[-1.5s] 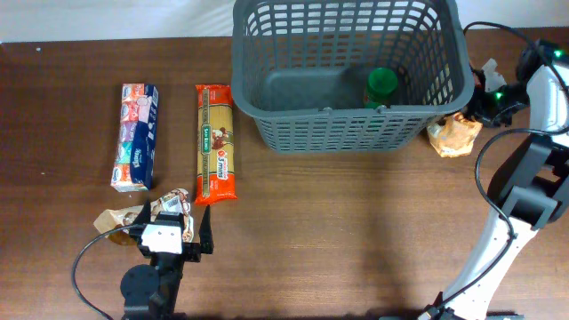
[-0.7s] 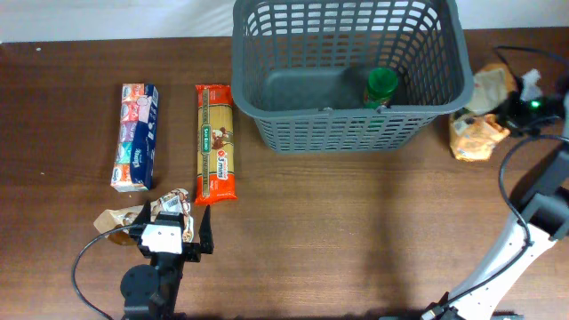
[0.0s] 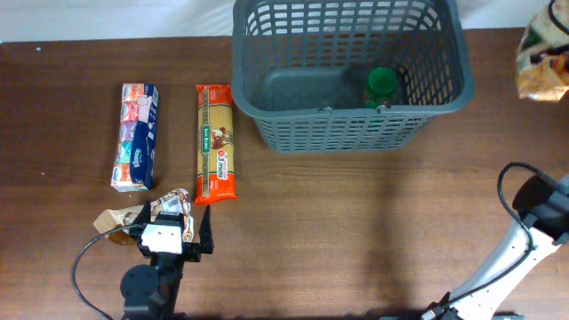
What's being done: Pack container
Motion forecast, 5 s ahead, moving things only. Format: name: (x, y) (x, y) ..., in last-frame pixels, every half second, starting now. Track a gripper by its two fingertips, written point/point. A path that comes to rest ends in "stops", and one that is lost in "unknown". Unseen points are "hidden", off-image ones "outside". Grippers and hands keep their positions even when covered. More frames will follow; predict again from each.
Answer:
orange snack bag: (545, 52) (471, 41) (398, 31) (363, 33) (346, 49) (339, 62) (337, 73) (334, 85) (342, 87) (350, 83) (346, 81)
robot's right gripper: (563, 53)/(565, 55) (498, 16)/(502, 16) (398, 10)/(402, 8) (367, 26)/(371, 26) (351, 57)/(354, 58) (345, 80)/(348, 81) (341, 99)/(344, 100) (337, 104)/(342, 106) (341, 108)/(366, 115) (347, 95)/(383, 103) (353, 48)/(395, 55)

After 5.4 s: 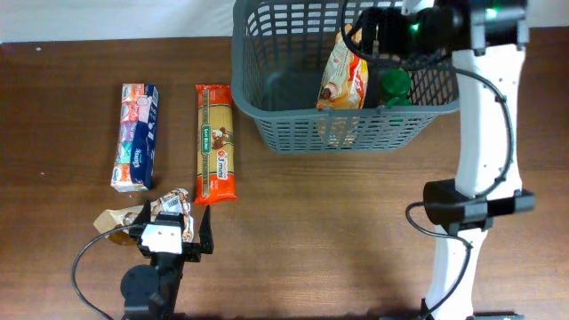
robot's left gripper: (158, 202)/(206, 206) (158, 202)/(206, 206) (158, 202)/(206, 206) (158, 202)/(206, 206) (148, 196)/(199, 201) (173, 143)/(218, 152) (167, 144)/(211, 141) (167, 132)/(211, 129) (183, 144)/(223, 141) (193, 150)/(233, 150) (196, 160)/(235, 159)
robot's right gripper: (349, 38)/(391, 43) (492, 4)/(560, 23) outside outside (561, 115)/outside stops

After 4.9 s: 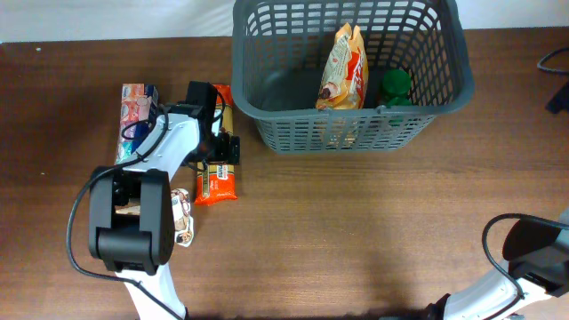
orange spaghetti packet: (215, 144) (215, 144) (215, 140) (208, 130) (179, 89) (200, 42) (285, 50) (312, 75) (309, 91) stops
robot's left gripper: (196, 159)/(235, 159) (200, 159)/(232, 158) (211, 158)/(222, 157) (217, 152)/(218, 152) (164, 92)/(165, 92) (175, 16)/(176, 16) (294, 30)/(294, 30) (305, 37)/(305, 37) (260, 21)/(310, 34) (133, 34)/(197, 35) (65, 81)/(121, 68)

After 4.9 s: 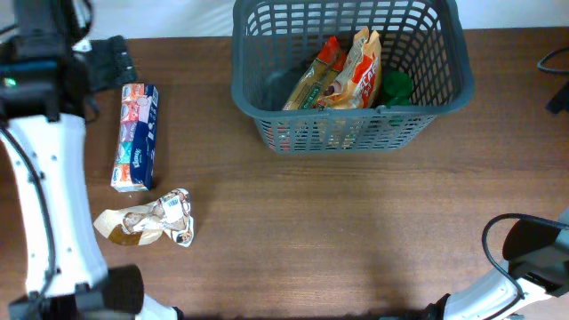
multicolour tissue pack: (135, 137) (135, 137) (135, 137) (136, 137) (139, 119) (148, 39) (260, 11) (296, 40) (303, 59) (307, 66) (310, 72)
robot's left gripper: (63, 77)/(121, 62) (111, 109)/(154, 102) (121, 138)/(161, 132) (128, 144)/(159, 139) (146, 138)/(147, 138) (101, 4)/(103, 3) outside (302, 19)/(304, 20) (299, 57)/(303, 59) (276, 64)/(306, 74) (271, 55)/(313, 69)

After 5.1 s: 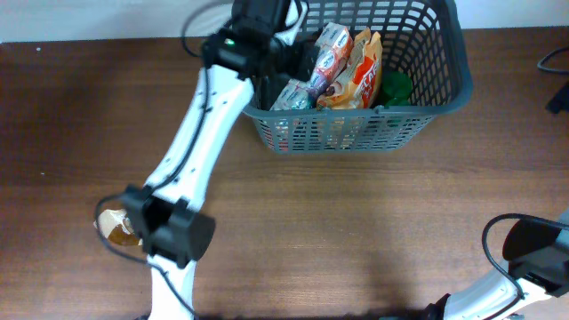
robot's left gripper: (268, 37)/(312, 52) (127, 10)/(208, 22) (71, 118)/(126, 75) (123, 193)/(140, 144) (154, 218)/(171, 173) (147, 230)/(156, 185) (156, 236)/(151, 192) (154, 242)/(147, 200) (156, 237)/(152, 196) (157, 238)/(154, 197) (156, 224)/(155, 211)

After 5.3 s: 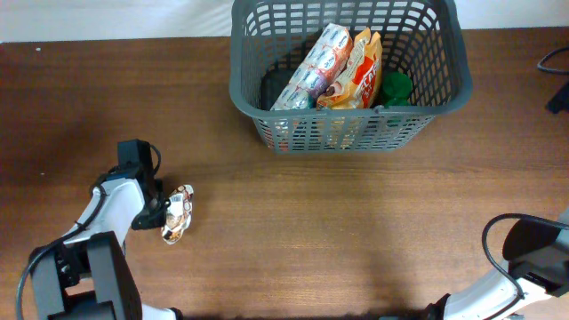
crumpled beige and brown bag: (153, 209) (123, 120) (214, 67) (288, 29) (296, 49) (290, 65) (280, 78) stops
robot's left gripper: (155, 214)/(155, 213) (130, 97)/(131, 96) outside outside (312, 20)/(313, 20) (292, 28)/(333, 16) outside (175, 26)/(242, 26) (114, 106)/(182, 101) (51, 214)/(128, 197) (95, 260)/(158, 239)

